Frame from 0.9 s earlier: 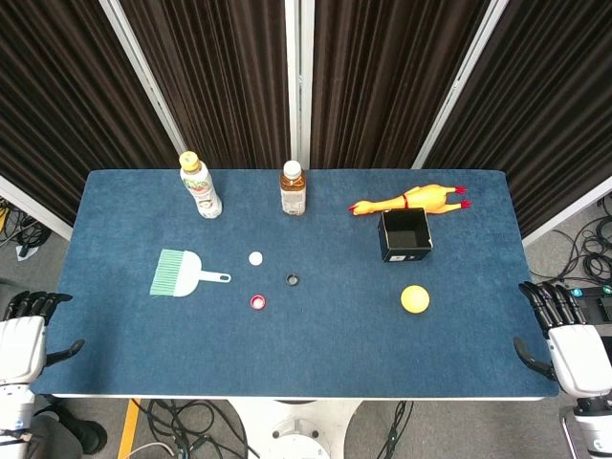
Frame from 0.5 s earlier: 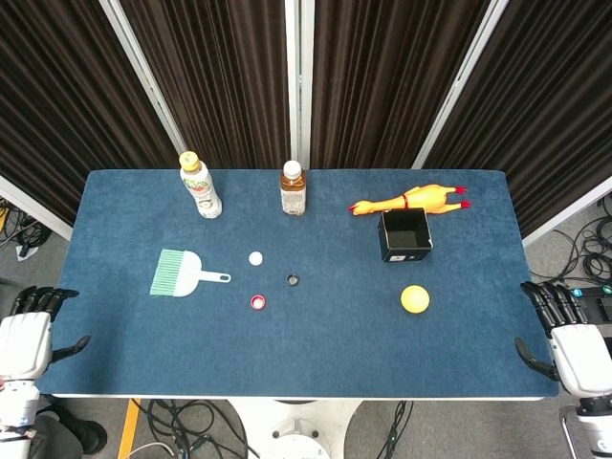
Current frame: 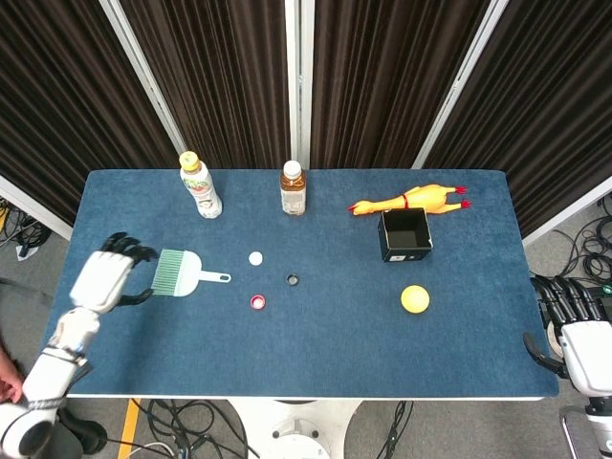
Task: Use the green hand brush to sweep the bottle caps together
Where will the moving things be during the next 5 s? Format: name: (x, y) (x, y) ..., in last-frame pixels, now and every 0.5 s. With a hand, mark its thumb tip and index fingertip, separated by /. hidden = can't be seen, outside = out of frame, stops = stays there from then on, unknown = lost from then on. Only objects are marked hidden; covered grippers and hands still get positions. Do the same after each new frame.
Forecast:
green hand brush: (185, 273) (185, 273) (185, 273) (185, 273) (185, 273) (189, 270) (208, 254) (238, 253) (258, 264) (286, 289) (271, 277)
white bottle cap: (255, 258) (255, 258) (255, 258) (255, 258) (255, 258) (255, 258) (255, 258) hidden hidden hidden (286, 283)
left robot hand: (152, 291)/(158, 255) (194, 291)/(208, 259) (205, 290)/(220, 262) (205, 288)/(220, 263) (205, 286)/(220, 263) (205, 281)/(218, 257) (222, 258)/(233, 234) (253, 259)/(264, 233) (274, 266)/(284, 244) (302, 293)/(315, 272) (290, 276)/(295, 255)
right robot hand: (526, 334)/(532, 278) (530, 335)/(536, 279) (533, 335)/(540, 280) (536, 336)/(544, 280) (539, 337)/(549, 281) (542, 337)/(552, 282) (543, 338)/(553, 282) (540, 336)/(549, 280) stops

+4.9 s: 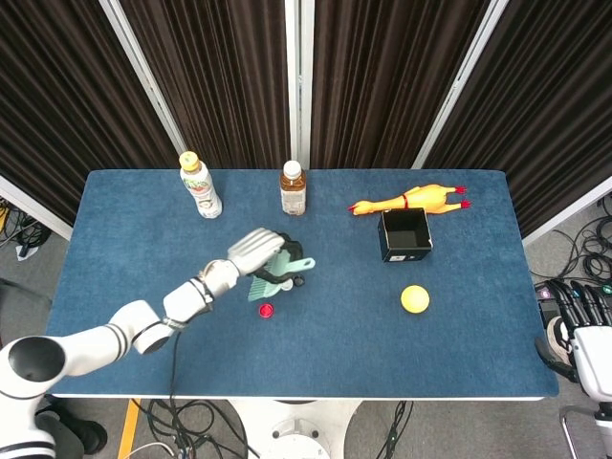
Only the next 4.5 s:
green hand brush: (274, 274) (247, 291) (259, 303) (267, 303) (284, 292) (298, 278) (270, 264) (228, 266) (227, 288) (227, 288)
red bottle cap: (266, 311) (266, 311) hidden hidden hidden hidden hidden (290, 296) stops
left robot hand: (295, 273)/(300, 253) (260, 290)/(264, 267) (274, 304)/(276, 281) (281, 303)/(283, 281) (299, 292)/(301, 269) (312, 278)/(313, 256) (283, 269)/(288, 246) (241, 276)/(255, 252) (225, 302)/(246, 261) (154, 282)/(149, 225)
right robot hand: (537, 339)/(546, 281) (530, 337)/(536, 279) (532, 337)/(539, 281) (537, 338)/(544, 282) (542, 340)/(550, 283) (550, 343)/(562, 286) (549, 341)/(561, 284) (545, 340)/(556, 283) (546, 340)/(557, 283) (553, 339)/(564, 282)

